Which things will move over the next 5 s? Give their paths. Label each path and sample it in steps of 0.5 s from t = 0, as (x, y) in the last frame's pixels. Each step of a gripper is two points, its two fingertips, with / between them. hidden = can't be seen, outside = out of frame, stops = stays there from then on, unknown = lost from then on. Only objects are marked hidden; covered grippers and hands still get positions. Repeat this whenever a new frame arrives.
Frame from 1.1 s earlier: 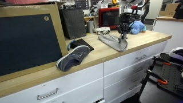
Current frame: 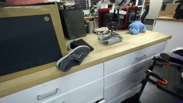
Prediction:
grey cloth: (110, 39) (110, 37) (109, 36) (108, 35) (109, 35) (109, 37) (109, 37) (109, 37) (109, 37) (109, 37) (112, 38)
gripper: (112, 35)/(111, 35) (109, 35)/(108, 35) (107, 34)/(106, 34) (107, 29)/(106, 29) (110, 30)/(107, 29) (109, 24)/(102, 22) (107, 26)/(99, 24) (106, 32)/(101, 33) (107, 36)/(107, 36) (109, 39)/(109, 39) (114, 40)/(114, 40)

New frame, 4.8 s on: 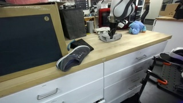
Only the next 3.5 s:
grey cloth: (110, 37) (115, 39) stops
gripper: (111, 39)/(111, 39) (117, 41)/(117, 41) (121, 37)/(120, 38) (121, 26)/(118, 28) (124, 16)/(120, 18) (126, 11)/(123, 12) (132, 5)/(128, 7) (132, 6)/(128, 7)

